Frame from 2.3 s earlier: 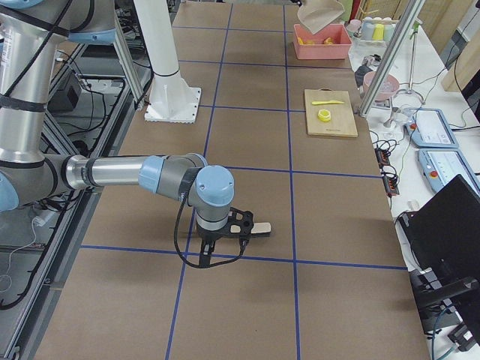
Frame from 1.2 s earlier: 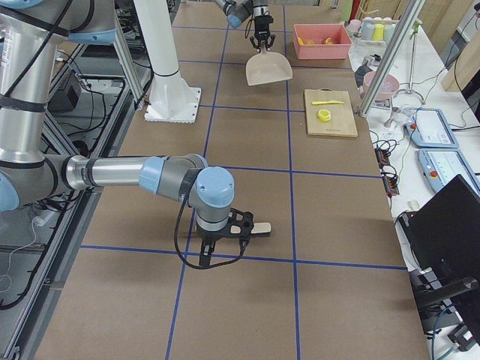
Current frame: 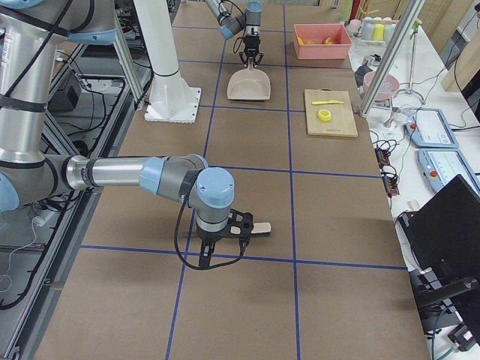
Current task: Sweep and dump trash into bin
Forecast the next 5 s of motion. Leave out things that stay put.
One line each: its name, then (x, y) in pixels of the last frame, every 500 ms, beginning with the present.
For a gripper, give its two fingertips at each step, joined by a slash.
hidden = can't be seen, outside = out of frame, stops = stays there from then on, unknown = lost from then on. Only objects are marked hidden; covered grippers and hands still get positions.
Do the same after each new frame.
robot's left gripper: (252, 74)/(247, 74) (252, 75)/(247, 75) (253, 76)/(248, 76) (254, 78)/(249, 77) (255, 78)/(250, 78) (257, 79)/(251, 78) (262, 77)/(248, 76) (268, 68)/(253, 68) (283, 49)/(268, 52) (300, 28)/(287, 34) (298, 20)/(288, 28)

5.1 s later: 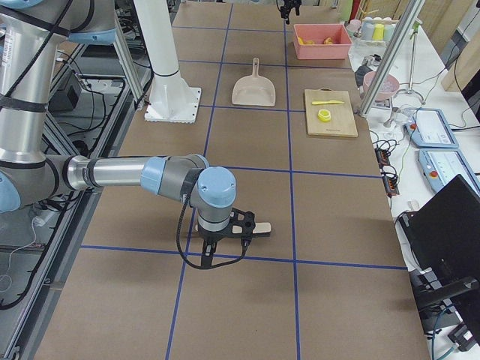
robot's left gripper: (297, 19)/(287, 27) (287, 12)/(280, 17) (274, 2)/(269, 7) outside/(259, 4) outside stops
robot's right gripper: (214, 233)/(208, 261) (216, 233)/(211, 260) (217, 232)/(212, 260) (218, 232)/(213, 260) (218, 232)/(213, 260) (224, 234)/(219, 262) (229, 235)/(225, 263) stops

